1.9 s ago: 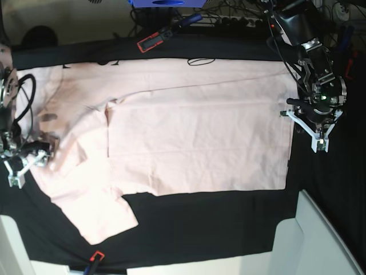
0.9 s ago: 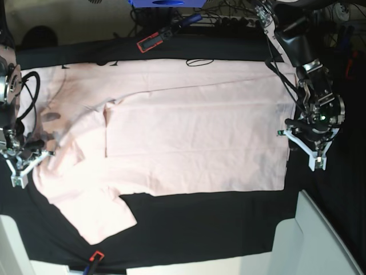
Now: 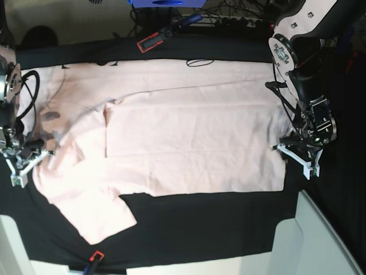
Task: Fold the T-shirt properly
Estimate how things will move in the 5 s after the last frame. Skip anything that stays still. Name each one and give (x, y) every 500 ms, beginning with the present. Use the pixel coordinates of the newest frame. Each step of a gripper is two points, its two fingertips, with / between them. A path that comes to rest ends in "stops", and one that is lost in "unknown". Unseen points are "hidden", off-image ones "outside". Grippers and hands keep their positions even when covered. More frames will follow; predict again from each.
robot's left gripper: (297, 146)/(281, 150) (305, 148)/(288, 153) (284, 156)/(268, 161) (284, 154)/(268, 160) (286, 152)/(283, 153) (294, 149)/(278, 155) (287, 151)/(281, 153) (284, 151)/(283, 151) (284, 145)/(284, 145) (288, 146)/(288, 146) (289, 157)/(288, 157)
robot's right gripper: (40, 157)/(39, 157) (40, 157)/(39, 157) (41, 157)/(40, 157) (41, 157)/(40, 157) (41, 157)/(40, 157) (41, 155)/(40, 155) (40, 155)/(39, 155) (40, 155)/(39, 155) (40, 155)/(39, 155) (40, 156)/(39, 156) (34, 162)/(33, 162)

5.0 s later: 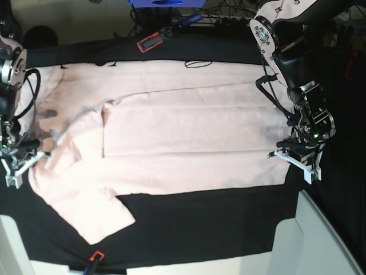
pale pink T-shirt: (148, 136) (146, 135) (143, 128) stops
robot's left gripper: (289, 157)/(288, 157) (290, 157)/(289, 158) (295, 150)/(295, 150) (286, 139)/(286, 139) (299, 145)/(285, 147) (298, 134)/(282, 137) (286, 138)/(278, 140) (292, 146)/(289, 146) (306, 145)/(291, 151) (297, 146)/(281, 151) (289, 147)/(274, 153)
robot's right gripper: (34, 162)/(33, 162) (28, 163)/(27, 162) (23, 153)/(23, 153) (26, 146)/(25, 146) stops

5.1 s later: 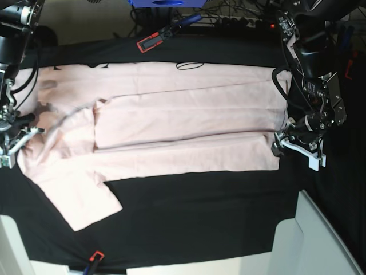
pale pink T-shirt: (142, 127) (142, 127) (141, 127) (138, 123) (136, 115) (136, 112) stops
robot's left gripper: (288, 145)/(273, 151) (268, 154)/(266, 154) (279, 149)/(278, 149) (283, 143)/(282, 143) (282, 126)/(281, 126) (282, 107)/(282, 107) (291, 109)/(276, 106) (320, 124)/(305, 123) (319, 119)/(305, 118) (320, 116)/(305, 115) (321, 114)/(306, 114)
robot's right gripper: (25, 144)/(24, 144) (25, 144)/(24, 144) (20, 157)/(20, 157) (16, 150)/(15, 150) (15, 124)/(14, 124) (21, 103)/(20, 103) (5, 110)/outside (14, 148)/outside (35, 158)/(21, 155) (45, 155)/(29, 151) (45, 153)/(32, 149)

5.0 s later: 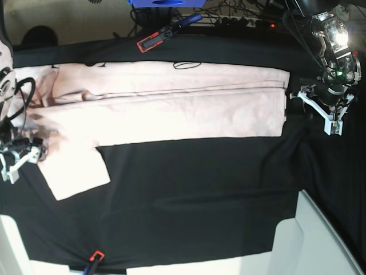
pale pink T-shirt: (136, 111) (136, 111) (134, 111) (133, 111) (133, 111) (133, 111) (133, 111) (134, 112) (136, 114) (138, 117) (142, 123)
robot's left gripper: (321, 114)/(306, 114) (321, 114)/(306, 114) (319, 116)/(305, 116) (303, 120)/(289, 121) (299, 139)/(281, 141) (289, 127)/(272, 130) (282, 133)/(265, 136) (275, 135)/(269, 136) (278, 141)/(277, 141) (285, 154)/(285, 155) (288, 172)/(287, 173)
robot's right gripper: (45, 153)/(32, 149) (36, 146)/(36, 146) (23, 150)/(23, 150) (27, 153)/(26, 153) (30, 149)/(30, 149) (30, 145)/(29, 145) (30, 144)/(29, 144) (30, 144)/(29, 144) (27, 152)/(26, 152) (20, 165)/(19, 165) (10, 175)/(9, 175)

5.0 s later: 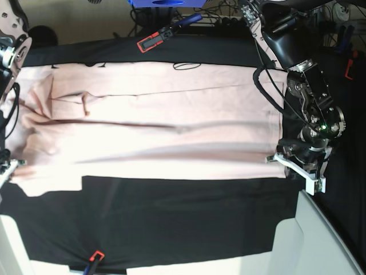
pale pink T-shirt: (142, 123) (143, 125) (144, 126) (142, 123) (143, 114) (143, 110) (143, 110) (143, 108) stops
robot's left gripper: (288, 172)/(287, 173) (298, 180)/(298, 180) (298, 179)/(298, 179) (297, 167)/(296, 167) (296, 144)/(295, 144) (279, 124)/(279, 124) (281, 117)/(280, 117) (283, 119)/(283, 119) (282, 108)/(282, 108) (282, 102)/(281, 102) (281, 94)/(280, 94)
robot's right gripper: (10, 175)/(9, 175) (11, 178)/(10, 178) (8, 187)/(8, 187) (2, 183)/(1, 183) (11, 151)/(10, 151) (14, 119)/(14, 119) (16, 113)/(16, 114) (11, 115)/(11, 115) (15, 101)/(14, 101) (13, 94)/(12, 94) (14, 91)/(14, 91)

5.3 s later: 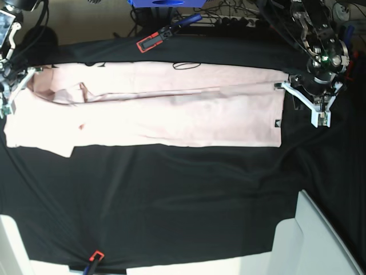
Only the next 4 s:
robot's left gripper: (301, 104)/(293, 104) (302, 115)/(290, 114) (250, 121)/(244, 120) (248, 119)/(248, 119) (265, 120)/(265, 120) (317, 114)/(296, 115) (305, 103)/(287, 107) (288, 96)/(271, 100) (274, 102)/(268, 103)
robot's right gripper: (23, 84)/(16, 85) (12, 100)/(4, 100) (25, 119)/(17, 120) (29, 99)/(29, 99) (9, 122)/(9, 122) (4, 107)/(4, 107) (7, 103)/(7, 103) (10, 99)/(10, 99) (17, 97)/(17, 97)

